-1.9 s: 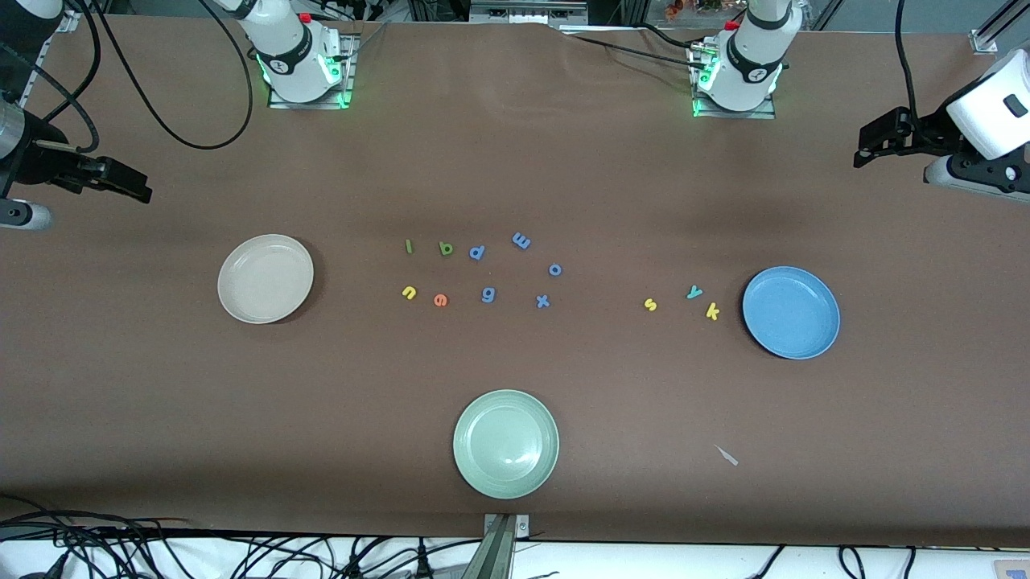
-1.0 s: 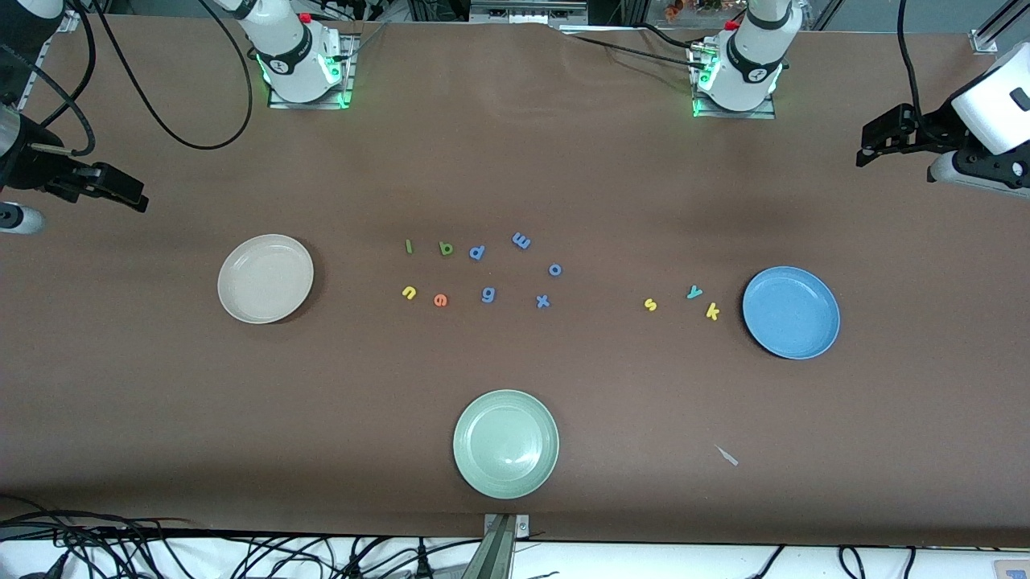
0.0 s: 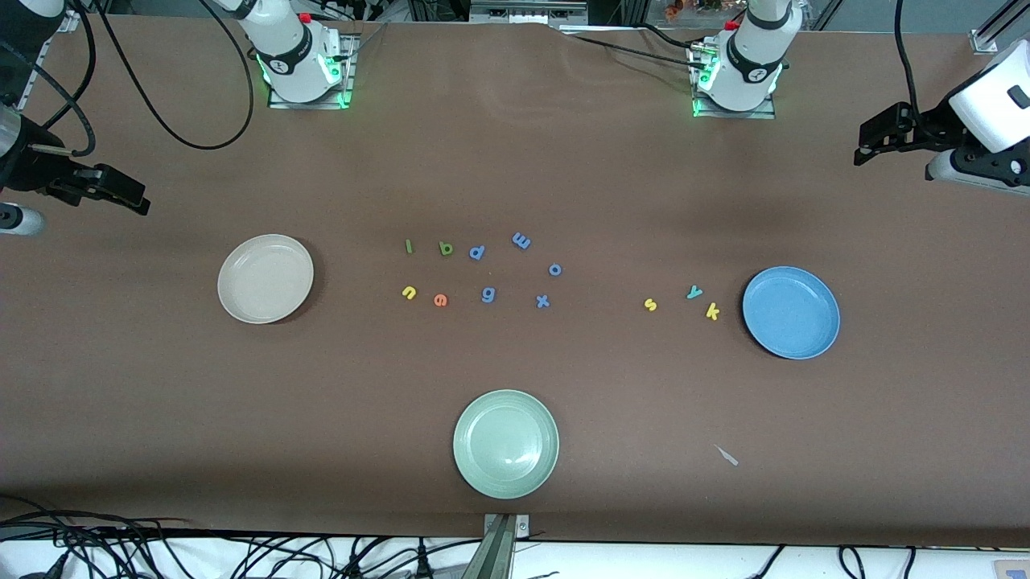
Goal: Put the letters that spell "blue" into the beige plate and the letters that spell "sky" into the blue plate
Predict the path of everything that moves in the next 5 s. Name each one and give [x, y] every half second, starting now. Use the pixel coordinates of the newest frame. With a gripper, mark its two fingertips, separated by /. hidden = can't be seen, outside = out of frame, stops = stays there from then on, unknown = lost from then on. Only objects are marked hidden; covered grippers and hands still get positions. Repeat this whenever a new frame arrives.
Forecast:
robot's left gripper: [859, 158]/[924, 171] [859, 158]/[925, 171] [857, 157]/[923, 171] [858, 156]/[922, 169] [856, 158]/[919, 170] [852, 157]/[916, 170] [848, 156]/[911, 169] [845, 154]/[909, 168] [846, 156]/[910, 170] [878, 188]/[947, 197] [875, 197]/[943, 198]
robot's right gripper: [82, 200]/[144, 209] [83, 201]/[144, 209] [82, 201]/[144, 209] [83, 201]/[144, 209] [83, 201]/[144, 209] [83, 201]/[144, 209] [83, 201]/[144, 209] [83, 200]/[145, 209] [83, 200]/[145, 209] [87, 201]/[149, 209] [142, 224]/[197, 229]

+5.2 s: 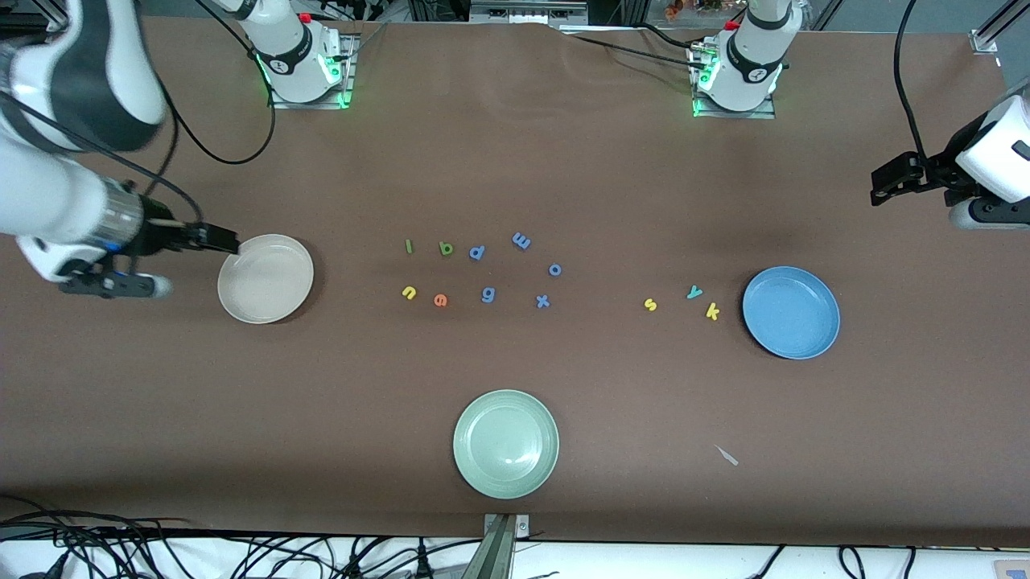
robot's left gripper: [875, 197]/[944, 198] [869, 196]/[937, 197] [847, 193]/[915, 196] [775, 223]/[833, 231] [698, 250]/[746, 262] [673, 260]/[717, 273] [633, 277]/[672, 292] [630, 285]/[662, 296] [651, 296]/[655, 297] [647, 296]/[656, 299] [634, 298]/[663, 309]
robot's right gripper: [185, 247]/[237, 250] [291, 281]/[338, 279] [352, 269]/[395, 265] [362, 257]/[403, 255] [379, 251]/[417, 248] [390, 250]/[416, 248] [404, 251]/[411, 250] [399, 249]/[403, 248] [314, 258]/[319, 257] [252, 263]/[257, 262] [248, 271]/[279, 264]

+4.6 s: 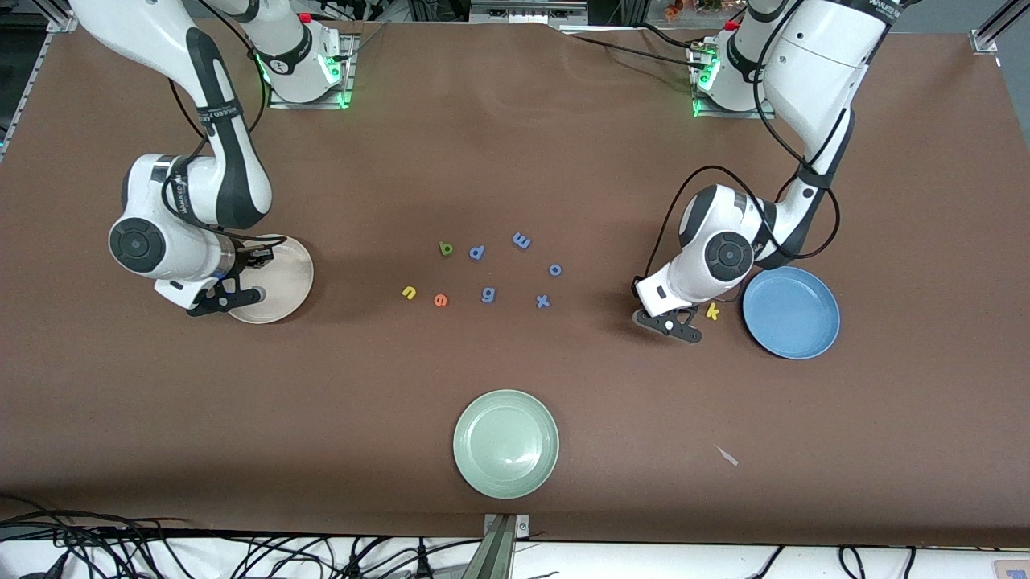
robot's left gripper: [644, 297]/[658, 303] [636, 299]/[663, 309] [651, 309]/[659, 312] [649, 310]/[661, 314] [638, 310]/[671, 323] [641, 317]/[662, 325] [646, 320]/[657, 325] [647, 323]/[658, 327] [701, 317]/[713, 321] [768, 306]/[781, 312] [756, 299]/[787, 316]
robot's right gripper: [252, 264]/[259, 263] [254, 271]/[291, 264] [313, 265]/[357, 260] [395, 263]/[437, 259] [418, 257]/[459, 254] [427, 252]/[462, 248] [435, 254]/[457, 251] [441, 254]/[453, 252] [402, 256]/[414, 254] [297, 250]/[310, 247] [257, 252]/[271, 250]

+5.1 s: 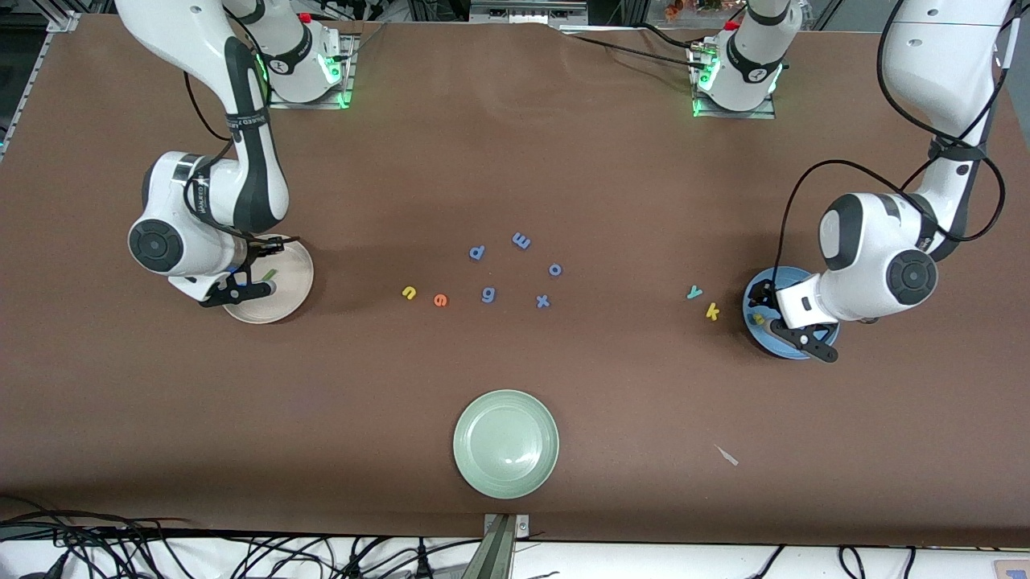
robot's left gripper: [751, 299]/[783, 316] [679, 296]/[712, 309] [673, 288]/[703, 300] [673, 284]/[701, 295] [681, 287]/[700, 295] [685, 289]/[691, 292] [694, 295]/[700, 297] [756, 306]/[762, 309] [755, 300]/[778, 313] [716, 298]/[745, 315] [699, 304]/[726, 320]
robot's right gripper: [257, 253]/[271, 251] [265, 272]/[307, 273] [331, 285]/[369, 303] [369, 294]/[404, 315] [386, 293]/[421, 313] [392, 285]/[426, 304] [395, 288]/[421, 303] [404, 293]/[414, 298] [404, 293]/[414, 297] [383, 287]/[394, 291] [310, 272]/[322, 273]

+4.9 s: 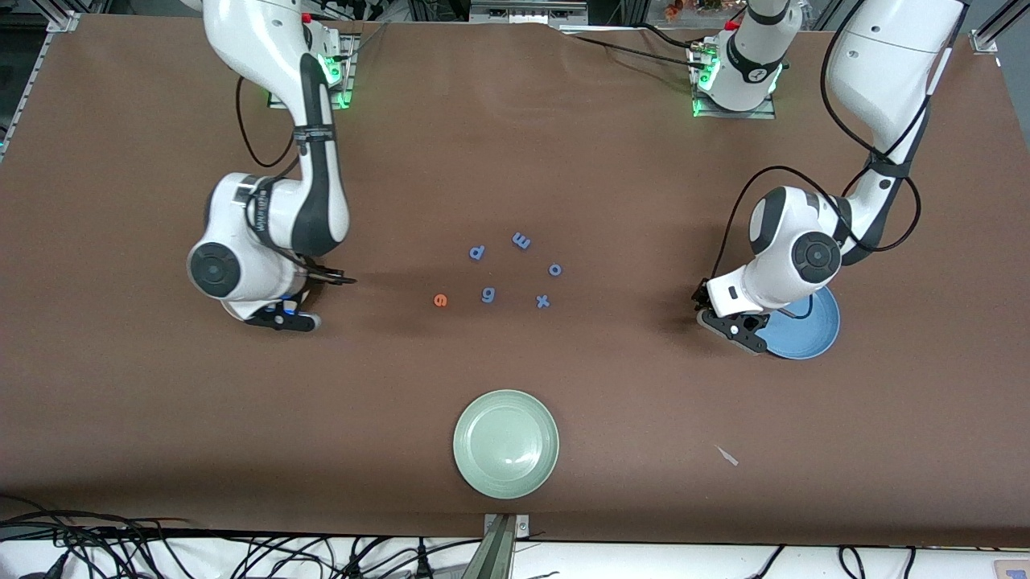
robot's left gripper: [699, 303]/[727, 319] [697, 305]/[721, 319] [706, 310]/[715, 315] [708, 311]/[717, 317] [759, 308]/[769, 313] [767, 300]/[790, 313] [772, 284]/[812, 305] [808, 247]/[857, 270] [853, 185]/[913, 207] [896, 141]/[967, 157] [895, 150]/[963, 163]
robot's right gripper: [320, 274]/[332, 275] [283, 267]/[296, 266] [271, 271]/[283, 270] [279, 276]/[318, 276] [342, 278]/[384, 285] [381, 286]/[423, 293] [402, 293]/[443, 298] [411, 292]/[452, 296] [416, 296]/[454, 299] [422, 298]/[456, 299] [433, 300]/[447, 300]

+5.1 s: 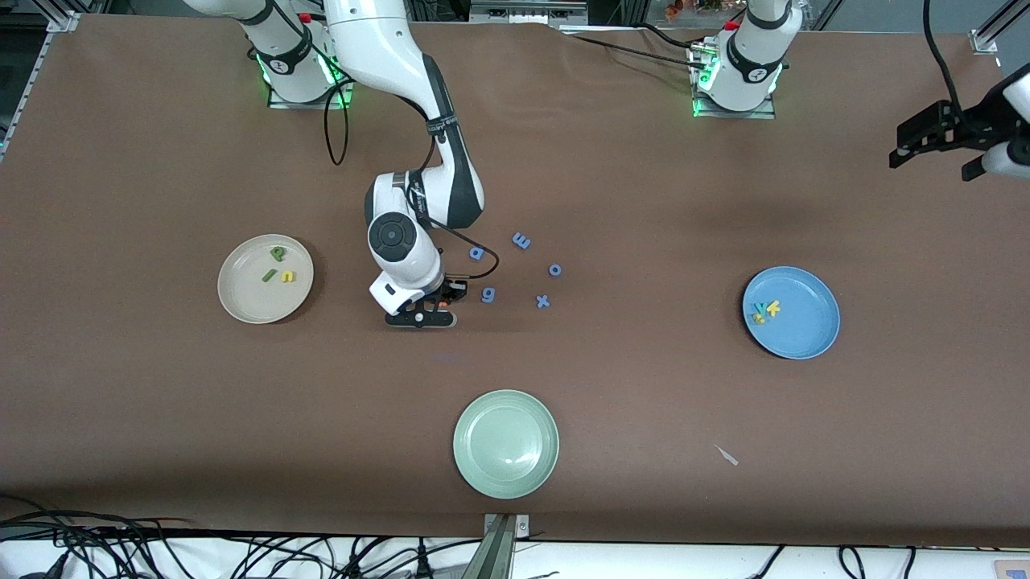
orange letter e: [441, 299] hidden hidden hidden [296, 267] stops
robot's left gripper: [893, 161]/[960, 172] [878, 168]/[945, 176] [871, 162]/[937, 165] [873, 162]/[940, 165] [869, 159]/[936, 162] stops
robot's right gripper: [434, 300]/[447, 300] [410, 297]/[422, 296] [312, 273]/[325, 271] [283, 254]/[296, 253] [265, 260]/[295, 257] [256, 263]/[300, 257] [235, 261]/[279, 254] [215, 250]/[264, 237] [155, 237]/[207, 223] [63, 175]/[125, 165] [65, 180]/[126, 171]

